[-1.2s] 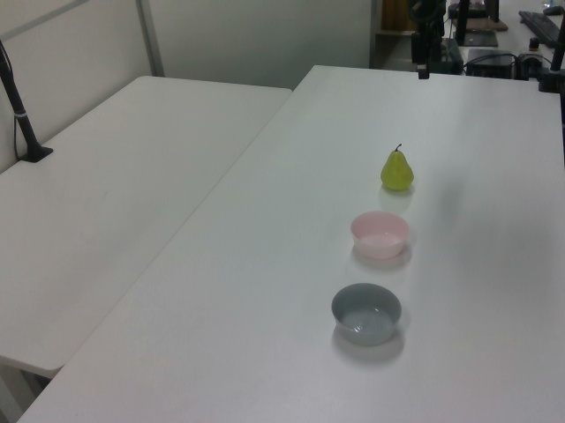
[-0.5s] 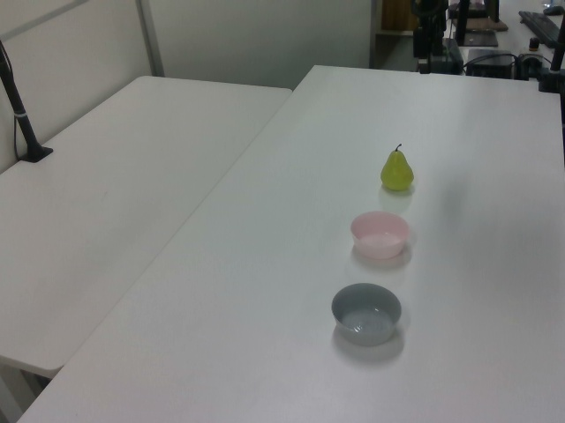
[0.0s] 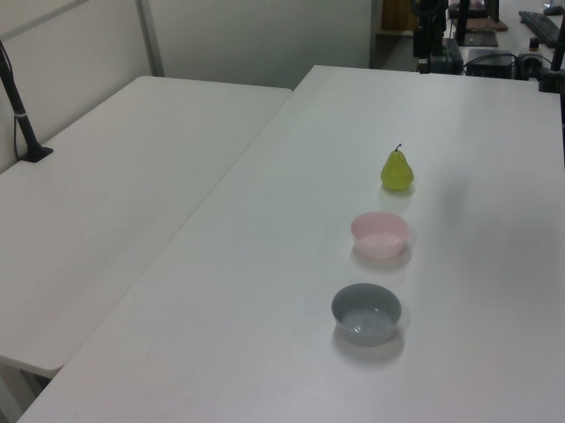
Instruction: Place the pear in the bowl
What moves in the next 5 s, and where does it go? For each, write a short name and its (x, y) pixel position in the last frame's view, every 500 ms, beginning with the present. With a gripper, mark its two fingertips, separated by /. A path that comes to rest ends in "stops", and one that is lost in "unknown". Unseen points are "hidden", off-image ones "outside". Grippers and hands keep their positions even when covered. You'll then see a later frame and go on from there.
green pear: (397, 172) (397, 172) (397, 172) (397, 172) (397, 172) (397, 173) (398, 153) (395, 129) (386, 144) (377, 178) (374, 208)
gripper: (437, 56)/(426, 73) (437, 61)/(425, 78) (421, 99)/(411, 117) (407, 140)/(399, 160) (402, 160)/(395, 180) (400, 170)/(396, 187) (401, 158)/(396, 175) (401, 117)/(395, 133) (387, 142)/(381, 160) (382, 171)/(376, 191) (375, 207)/(369, 230)

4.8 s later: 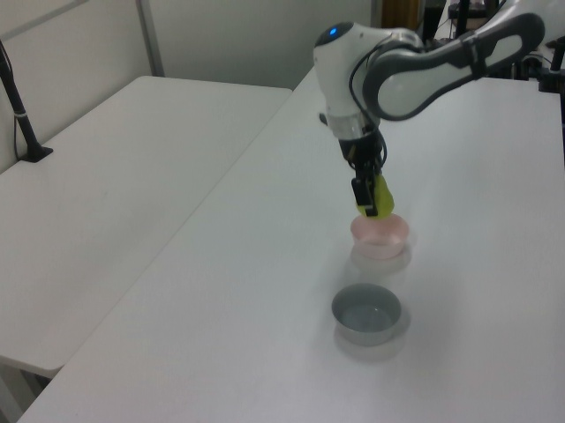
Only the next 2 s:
green pear: (375, 197) (371, 223) (374, 229) stops
gripper: (378, 191)/(373, 213) (373, 217)/(367, 240) (372, 209)/(364, 237) (381, 167)/(372, 192) (406, 100)/(395, 120)

